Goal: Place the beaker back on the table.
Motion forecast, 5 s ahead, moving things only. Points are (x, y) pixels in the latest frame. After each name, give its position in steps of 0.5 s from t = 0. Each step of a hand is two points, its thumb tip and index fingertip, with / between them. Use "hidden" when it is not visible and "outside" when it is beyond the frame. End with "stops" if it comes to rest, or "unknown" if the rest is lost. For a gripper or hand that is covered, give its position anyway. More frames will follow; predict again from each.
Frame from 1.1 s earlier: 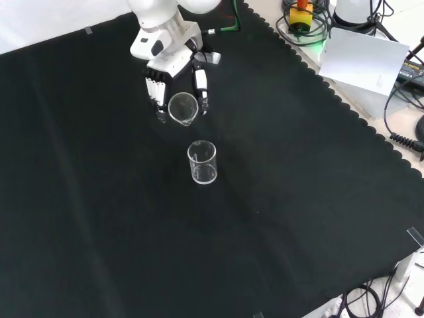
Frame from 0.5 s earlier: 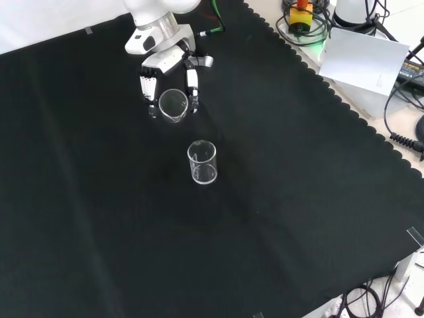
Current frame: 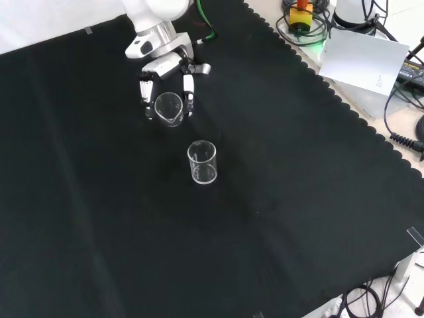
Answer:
clear glass beaker with spout: (170, 110) (166, 112) (164, 112) (164, 116) (163, 120) (160, 123) stops
white and black robot hand: (189, 115)/(150, 119) (185, 117)/(147, 119) (183, 118)/(145, 119) (183, 120)/(145, 121) (181, 123)/(144, 125) (178, 126)/(142, 129) (178, 128)/(143, 131) (178, 128)/(143, 131) (180, 128)/(144, 131) (180, 126)/(144, 131) (179, 124)/(143, 129)

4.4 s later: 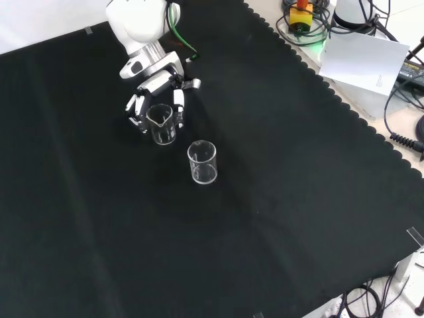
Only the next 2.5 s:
white and black robot hand: (180, 127)/(144, 132) (180, 125)/(144, 129) (179, 122)/(143, 127) (178, 119)/(142, 125) (180, 107)/(139, 110) (182, 95)/(137, 96)

